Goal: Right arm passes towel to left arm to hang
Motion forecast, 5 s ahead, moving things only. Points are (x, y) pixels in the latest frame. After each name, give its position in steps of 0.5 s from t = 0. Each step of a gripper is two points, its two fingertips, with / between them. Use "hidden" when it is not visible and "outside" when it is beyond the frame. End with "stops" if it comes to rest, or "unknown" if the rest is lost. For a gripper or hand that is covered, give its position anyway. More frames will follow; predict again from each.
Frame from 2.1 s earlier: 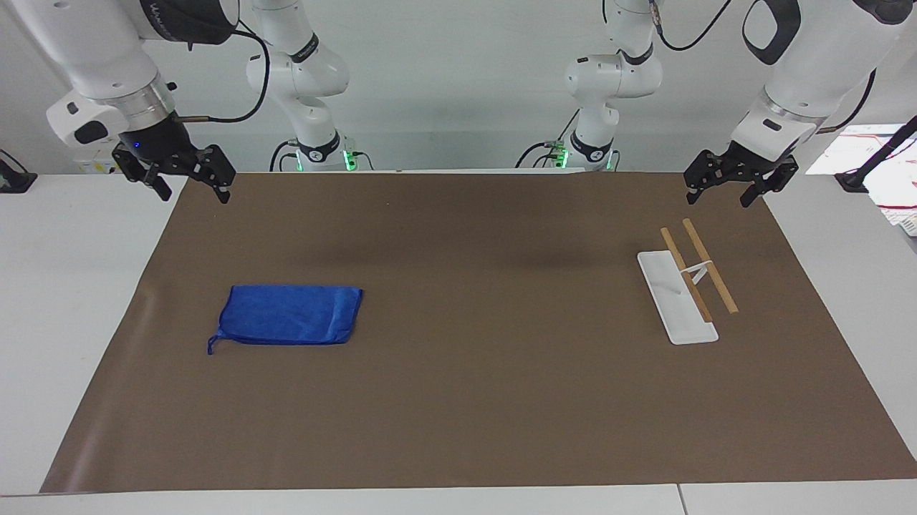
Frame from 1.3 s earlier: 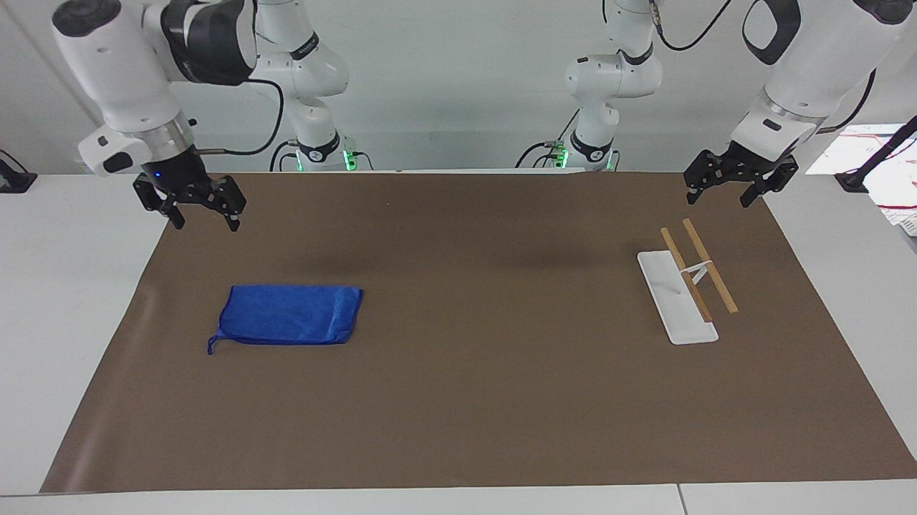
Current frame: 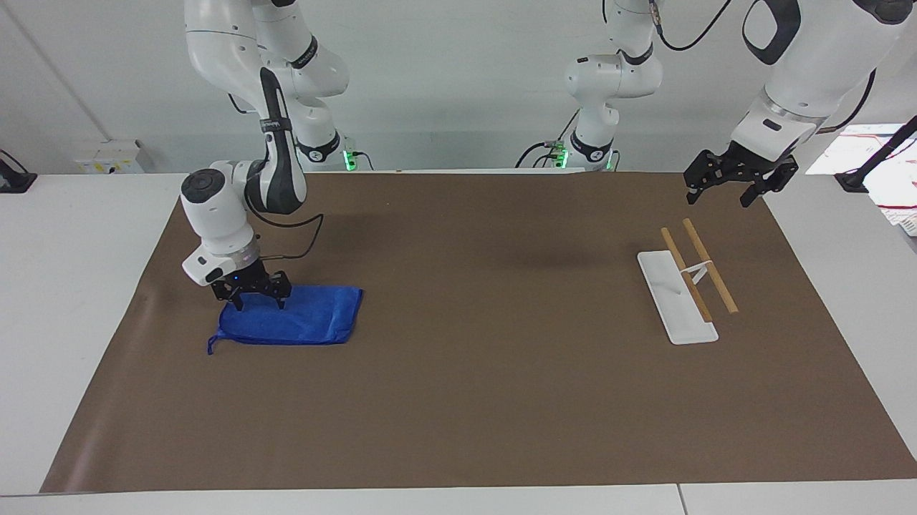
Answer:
blue towel: (288, 315) (287, 316) (300, 311) (329, 287) (428, 269) (509, 238) (539, 215) (550, 208) (553, 204) (559, 200) (561, 204)
robot's left gripper: (693, 200)/(743, 203) (693, 200)/(743, 203) (693, 200)/(743, 203) (693, 200)/(743, 203) (692, 200)/(742, 203) (679, 200)/(727, 203) (643, 227)/(667, 212) (607, 229)/(609, 198) (601, 233)/(588, 197) (587, 244)/(571, 210) (581, 235)/(578, 229)
robot's right gripper: (242, 310)/(281, 308) (259, 312)/(270, 311) (268, 293)/(269, 293) (329, 260)/(330, 260) (436, 239)/(437, 239) (510, 211)/(511, 211) (543, 189)/(544, 189) (553, 178)/(553, 178) (553, 179)/(554, 178) (560, 174)/(560, 173) (561, 174)/(561, 174)

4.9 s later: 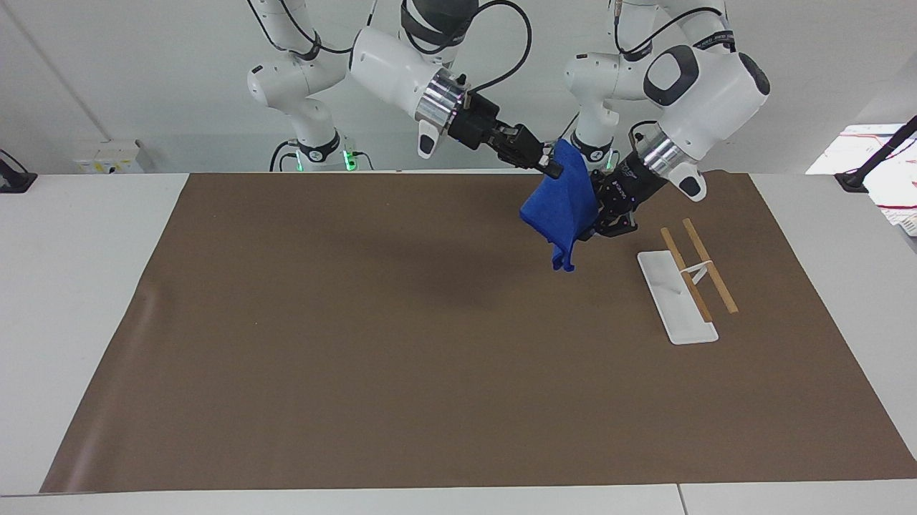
blue towel: (560, 203) (563, 206) (554, 245) (573, 250) (615, 264) (663, 267) (699, 270) (710, 271) (713, 274) (710, 276) (695, 280)
robot's left gripper: (583, 240)/(575, 225) (586, 234)/(585, 233) (591, 234)/(590, 233) (612, 237)/(612, 236) (636, 246)/(636, 246) (696, 255)/(696, 254) (741, 255)/(741, 254) (760, 255)/(760, 255) (773, 263)/(772, 263) (767, 266)/(766, 265) (770, 269)/(761, 247)
robot's right gripper: (561, 174)/(561, 173) (560, 176)/(561, 175) (522, 200)/(532, 190) (417, 252)/(452, 234) (292, 252)/(339, 249) (217, 168)/(265, 173) (174, 130)/(222, 138) (183, 162)/(230, 170) (175, 162)/(225, 170) (182, 166)/(235, 169) (182, 166)/(235, 169)

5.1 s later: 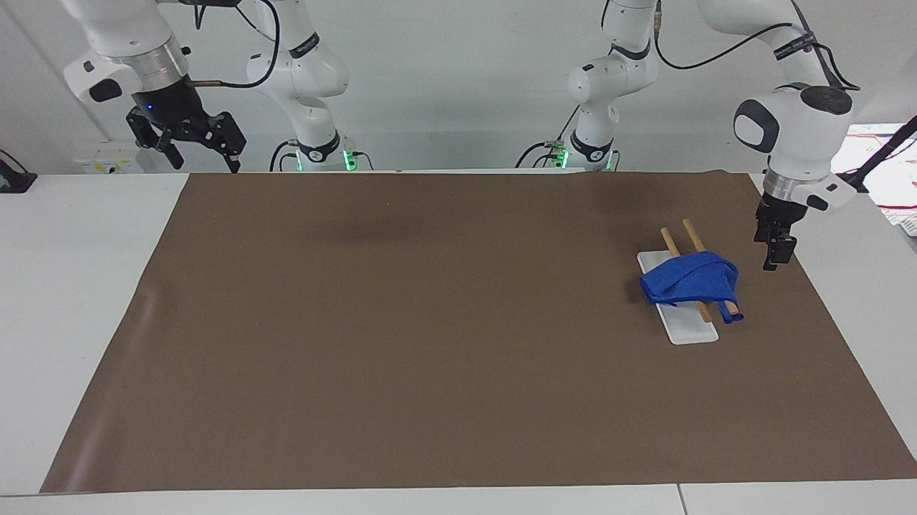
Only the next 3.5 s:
robot's left gripper: (770, 268)/(761, 244) (748, 272)/(758, 246) (684, 271)/(713, 253) (678, 239)/(719, 229) (681, 214)/(729, 212) (680, 206)/(727, 205) stops

